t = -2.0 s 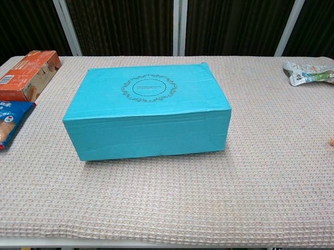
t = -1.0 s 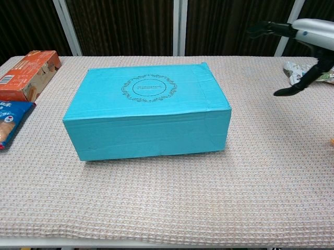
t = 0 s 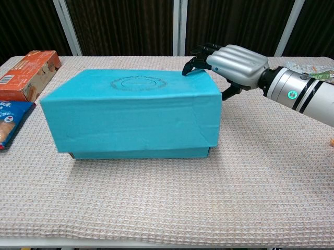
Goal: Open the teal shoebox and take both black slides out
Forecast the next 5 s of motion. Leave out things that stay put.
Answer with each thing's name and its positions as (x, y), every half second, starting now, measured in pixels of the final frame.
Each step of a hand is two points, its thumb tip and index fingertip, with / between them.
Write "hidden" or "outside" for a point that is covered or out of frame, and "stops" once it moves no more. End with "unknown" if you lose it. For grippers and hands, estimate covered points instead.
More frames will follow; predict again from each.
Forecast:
teal shoebox: (135, 113) (147, 99) (162, 102) (160, 111) (161, 113) (161, 113) (161, 113) (161, 113) (164, 114) (167, 113) (167, 112)
black slide sandal: hidden (158, 115) (168, 115) (167, 112) (168, 114) (168, 114) (168, 114) (168, 114) (171, 116) (161, 108) (164, 44)
black slide sandal: hidden (142, 105) (151, 107) (150, 105) (151, 107) (151, 107) (151, 107) (151, 107) (154, 108) (157, 108) (158, 107)
right robot hand: (219, 99)/(183, 74) (225, 84)/(214, 56) (215, 37)/(225, 34) (222, 5)/(230, 0) (202, 80)/(180, 26) (174, 130)/(139, 103) (168, 132)/(137, 109) (165, 134)/(136, 113) (168, 136)/(140, 115) (168, 125)/(141, 99) (184, 51)/(164, 18)

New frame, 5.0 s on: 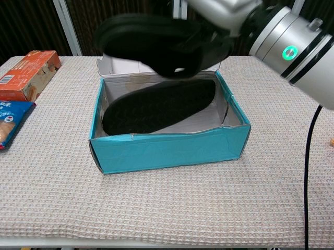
teal shoebox: (167, 112) (167, 112) (167, 112) (167, 112) (167, 112) (167, 112) (167, 112) (167, 112) (167, 112) (166, 113) (163, 95)
black slide sandal: (164, 44) (276, 37) (282, 95) (277, 120) stops
black slide sandal: (158, 107) (170, 115) (170, 115) (170, 115) (170, 115) (170, 115) (170, 115) (168, 115) (162, 111) (161, 113) (161, 82)
right robot hand: (184, 51)/(164, 18) (287, 34)/(274, 3) (306, 77)/(280, 54) (313, 65)/(296, 10) outside outside outside outside outside outside outside
left robot hand: outside outside outside outside (129, 81)/(164, 34) (169, 104)/(207, 55) (183, 123)/(219, 79) (173, 132)/(208, 94) (160, 131)/(189, 97) (165, 118)/(185, 96) (158, 90)/(181, 65)

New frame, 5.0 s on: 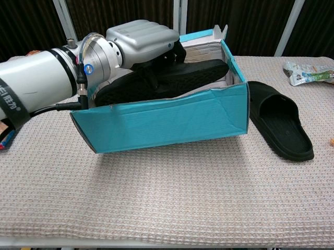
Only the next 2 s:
teal shoebox: (163, 95) (160, 111) (152, 111) (144, 111) (144, 111)
black slide sandal: (161, 82) (152, 104) (127, 44) (18, 42) (43, 87)
left robot hand: (158, 90)/(181, 65) (154, 107)/(167, 83) (122, 42)/(135, 10) (1, 30)/(18, 0) (47, 75)/(51, 54)

